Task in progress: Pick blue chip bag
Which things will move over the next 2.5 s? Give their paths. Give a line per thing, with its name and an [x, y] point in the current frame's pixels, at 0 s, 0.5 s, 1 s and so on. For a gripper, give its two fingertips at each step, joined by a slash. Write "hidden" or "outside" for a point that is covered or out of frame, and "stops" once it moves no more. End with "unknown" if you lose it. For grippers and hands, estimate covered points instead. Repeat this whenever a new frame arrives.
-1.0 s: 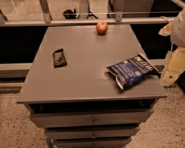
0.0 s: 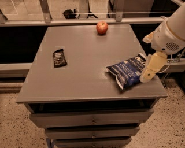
blue chip bag: [133, 71] [133, 71] [133, 70] [133, 69] [133, 65] [134, 62]
robot gripper: [143, 81]/[143, 40] [138, 78]/[139, 47] [133, 76]/[135, 55] [129, 73]/[132, 59] [130, 69]/[133, 56] [131, 64]/[134, 53]

